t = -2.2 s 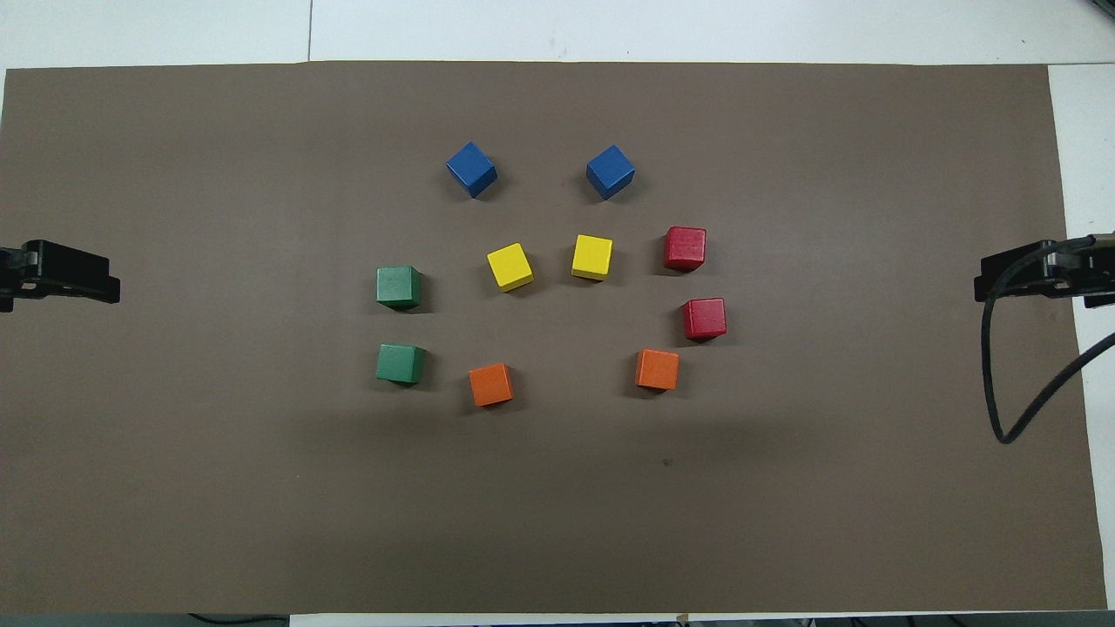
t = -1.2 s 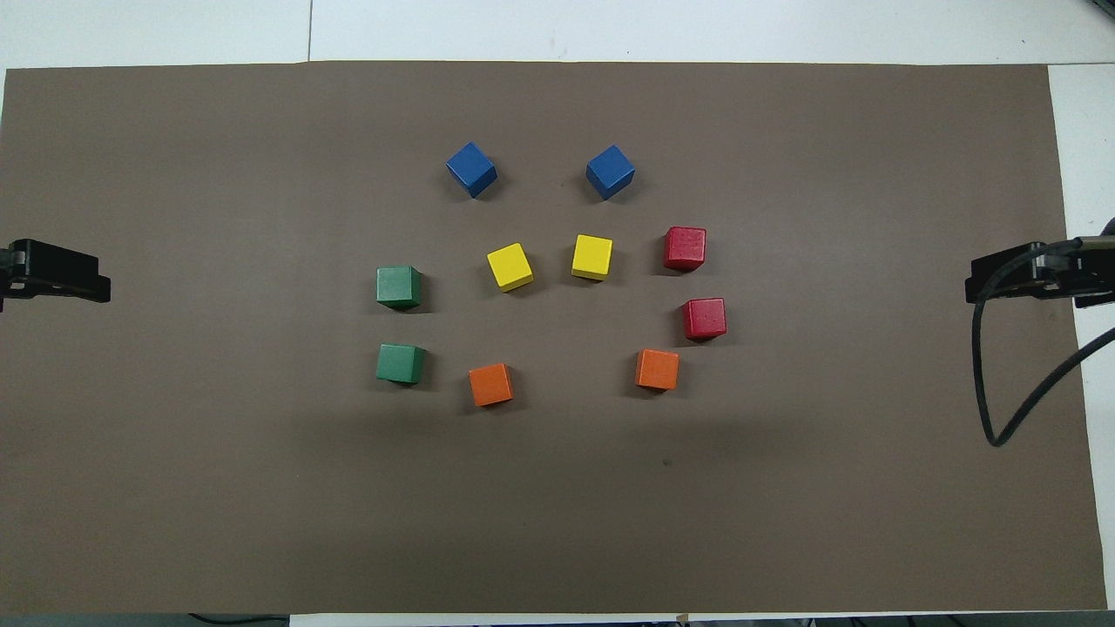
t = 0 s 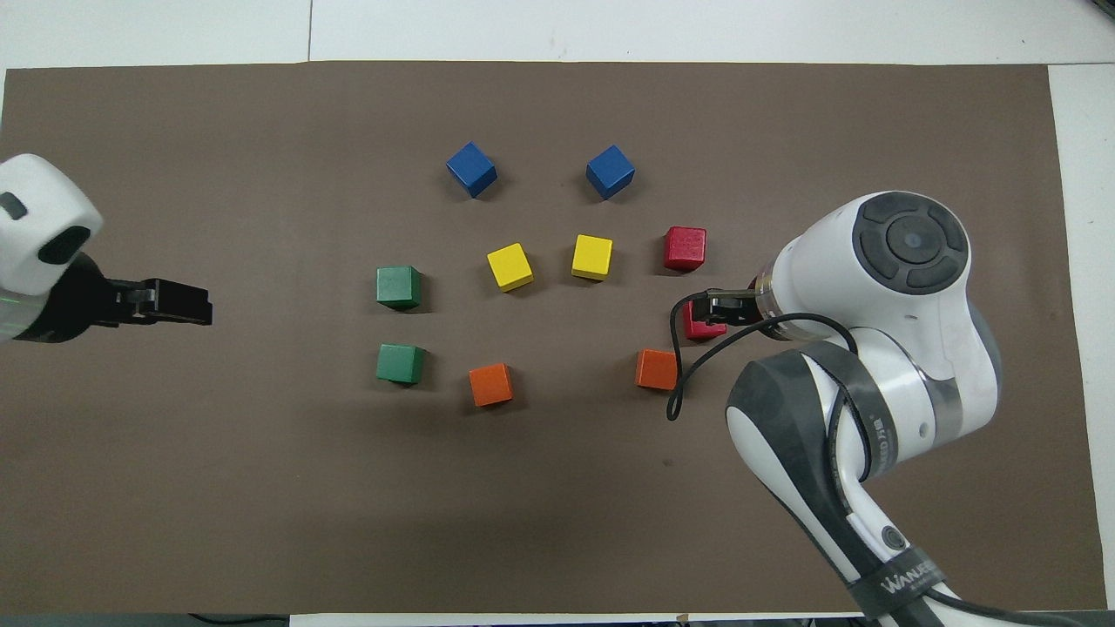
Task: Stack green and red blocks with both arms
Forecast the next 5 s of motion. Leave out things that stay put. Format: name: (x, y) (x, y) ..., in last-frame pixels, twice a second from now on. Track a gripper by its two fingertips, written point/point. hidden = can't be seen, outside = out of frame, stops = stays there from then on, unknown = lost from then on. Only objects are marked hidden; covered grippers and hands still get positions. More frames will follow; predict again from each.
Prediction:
red block: (704, 317) (704, 317) (704, 317) (704, 317) (714, 316) (785, 286) (847, 259) (860, 261) stops
green block: (401, 364) (401, 364) (401, 364) (401, 364) (401, 364) (401, 364) (401, 364) (401, 364) (400, 362) (337, 345) (190, 342)
robot's left gripper: (201, 312)/(114, 316) (307, 332)/(230, 326) (365, 334)/(295, 327) (400, 350)/(334, 343) (418, 359)/(355, 354) (423, 359)/(361, 354) (427, 359)/(367, 354) (428, 360)/(373, 355) (421, 360)/(387, 357) (379, 331)/(341, 330) (187, 336)/(145, 333)
robot's right gripper: (787, 321)/(715, 316) (772, 323)/(705, 319) (759, 317)/(695, 313) (747, 316)/(685, 311) (732, 322)/(690, 320) (804, 278)/(767, 281) (887, 257)/(850, 261) (881, 263)/(846, 266) (877, 270)/(843, 273) (884, 270)/(838, 273) (916, 246)/(849, 253)

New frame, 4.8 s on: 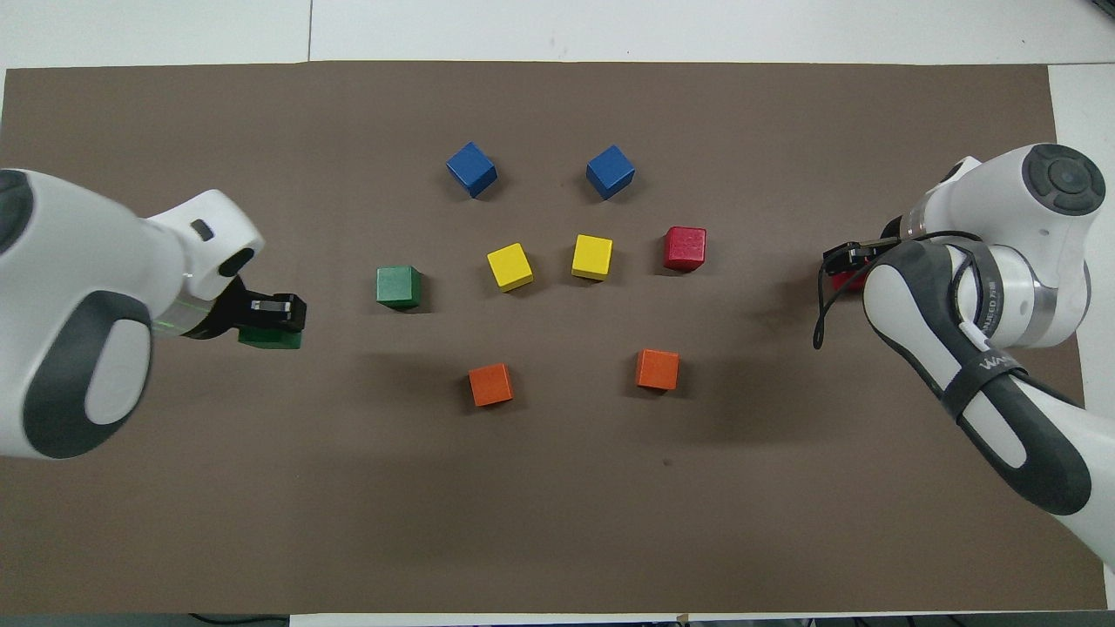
red block: (685, 247) (685, 247) (685, 247) (685, 247) (685, 247) (687, 247) hidden (890, 239) (886, 250) (876, 254) (875, 257)
green block: (270, 327) (110, 357) (125, 371) (143, 371) (152, 371) stops
robot's left gripper: (290, 321)/(248, 321) (129, 355)/(89, 352) (142, 367)/(105, 365) (161, 364)/(125, 363) (167, 367)/(132, 369) (172, 367)/(125, 369) (144, 312)/(76, 309) (312, 263)/(242, 267) (384, 264)/(320, 266) (408, 266)/(346, 267) (422, 273)/(362, 274)
robot's right gripper: (898, 262)/(837, 267) (894, 222)/(820, 225) (752, 231)/(684, 227) (737, 230)/(673, 224) (721, 239)/(661, 234) (707, 251)/(671, 248) (781, 235)/(742, 235) (929, 235)/(887, 239) (910, 245)/(870, 248) (901, 254)/(862, 258) (899, 259)/(861, 263)

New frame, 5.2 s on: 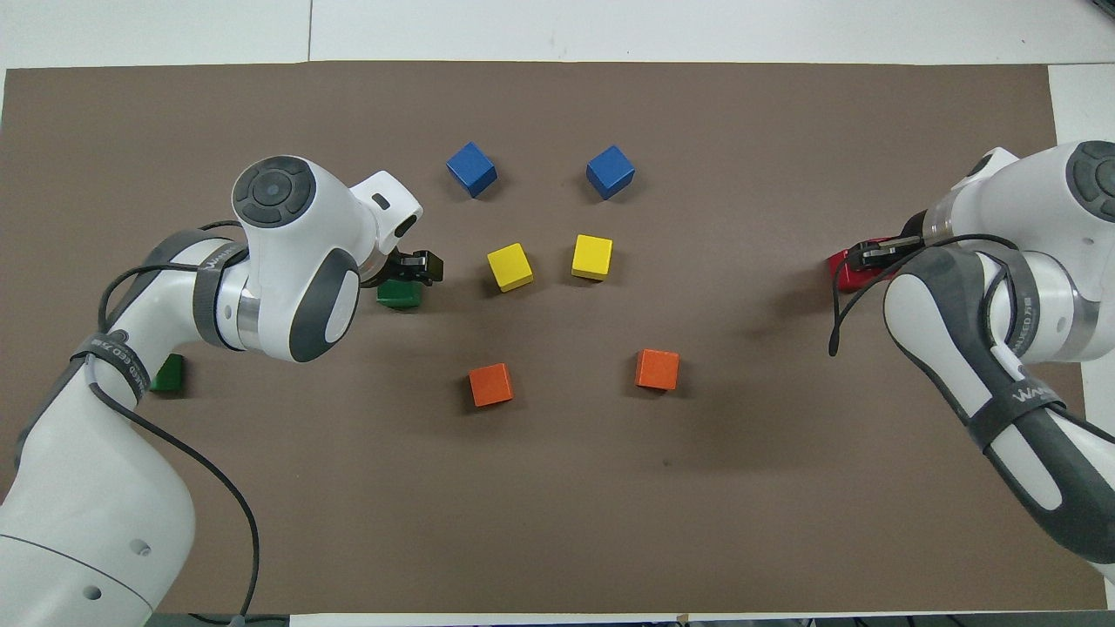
green block: (397, 286) (397, 286) (392, 285) (293, 279) (142, 319) (94, 356) (115, 363) (122, 367) stops
robot's left gripper: (425, 276)/(365, 276) (431, 287)/(376, 287) (413, 284)/(378, 284) (321, 273)/(281, 276) (145, 326)/(103, 325) (116, 363)/(77, 361) (136, 366)/(98, 365) (137, 367)/(98, 367) (144, 374)/(107, 374) (145, 373)/(107, 373) (154, 372)/(90, 372)
robot's right gripper: (898, 259)/(861, 263) (897, 257)/(859, 260) (893, 259)/(856, 261) (893, 261)/(856, 263) (893, 261)/(856, 263) (901, 261)/(850, 264) (911, 256)/(846, 260) (954, 234)/(876, 244) (1023, 287)/(931, 298) (1029, 289)/(936, 300) (1048, 288)/(952, 297)

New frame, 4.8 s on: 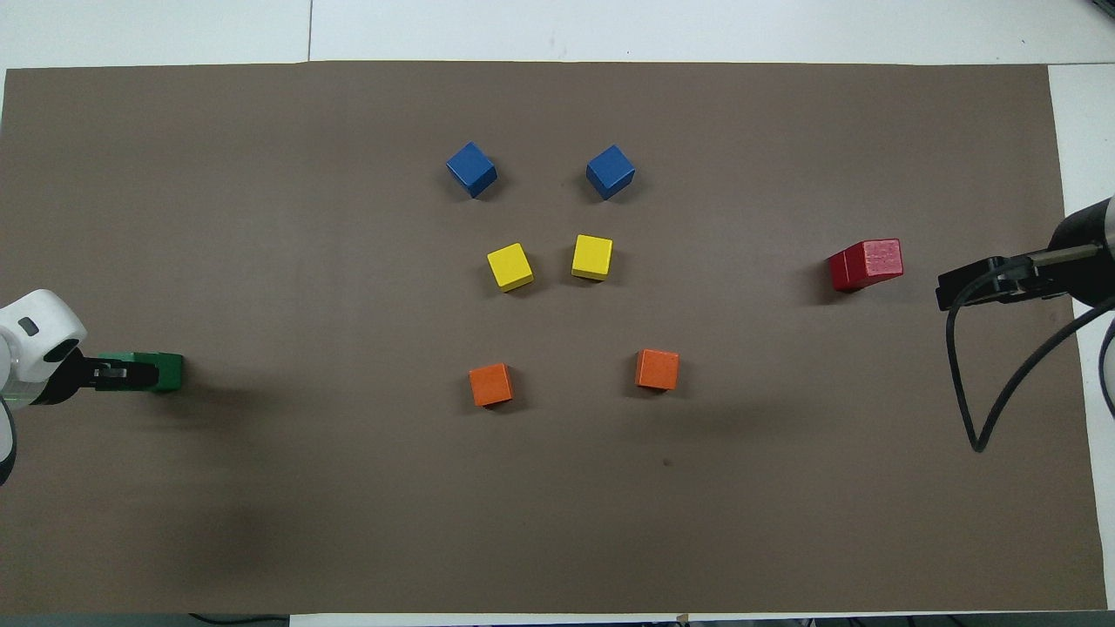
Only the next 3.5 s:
robot's left gripper: (150, 373)/(103, 373) (136, 364)/(69, 363) (56, 346)/outside (31, 324)/outside (38, 334)/outside (29, 315)/outside (69, 310)/outside (70, 309)/outside

